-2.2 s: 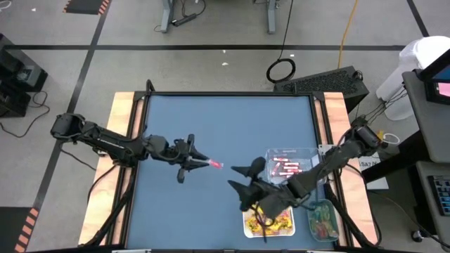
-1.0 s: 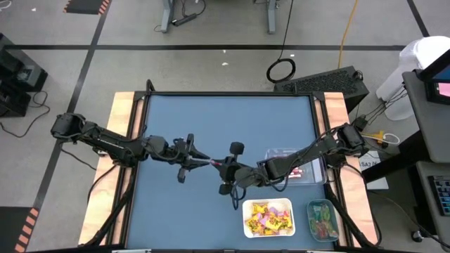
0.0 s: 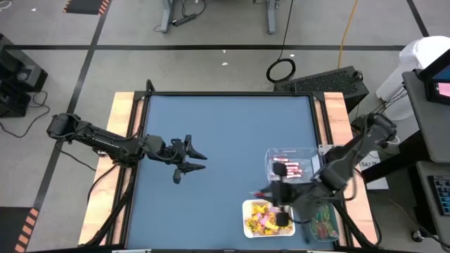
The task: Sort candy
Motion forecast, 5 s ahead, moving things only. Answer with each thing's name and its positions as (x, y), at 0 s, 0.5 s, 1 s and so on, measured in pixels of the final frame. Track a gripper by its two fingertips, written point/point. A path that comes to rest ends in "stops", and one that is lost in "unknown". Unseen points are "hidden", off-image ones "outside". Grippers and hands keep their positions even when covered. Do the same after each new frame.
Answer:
red wrapped candy: (259, 195) hidden hidden hidden hidden hidden hidden (321, 221) stops
robot's left gripper: (207, 159)/(205, 167) (207, 160)/(205, 168) (207, 159)/(205, 167) (207, 159)/(205, 167) (207, 159)/(205, 167) (207, 156)/(206, 164) (208, 155)/(206, 164) (208, 152)/(206, 161) (209, 150)/(208, 159) (208, 139)/(209, 148) (207, 142)/(207, 145)
robot's right gripper: (253, 194)/(253, 192) (286, 209)/(286, 207) (300, 227)/(301, 225) (321, 213)/(322, 211) (323, 211)/(324, 210) (324, 216)/(328, 213) (307, 207)/(312, 201) (291, 174)/(291, 174) (288, 166)/(288, 166) (275, 161)/(275, 161) (269, 160)/(269, 160)

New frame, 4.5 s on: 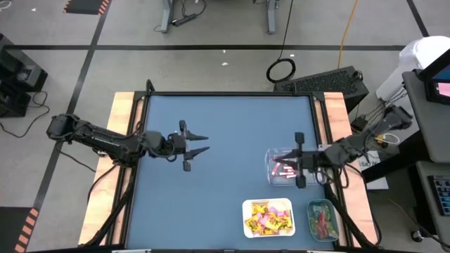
robot's left gripper: (208, 139)/(209, 148) (207, 142)/(207, 145) (206, 146)/(206, 146) (201, 147)/(201, 147) (193, 145)/(193, 145) (193, 145)/(193, 145) (193, 145)/(193, 145) (193, 144)/(193, 145) (193, 145)/(193, 146) (188, 144)/(188, 145) (184, 147)/(184, 148)
robot's right gripper: (275, 161)/(275, 161) (269, 160)/(269, 160) (269, 161)/(269, 161) (269, 162)/(269, 162) (274, 164)/(274, 164) (277, 162)/(277, 162) (283, 159)/(283, 159) stops

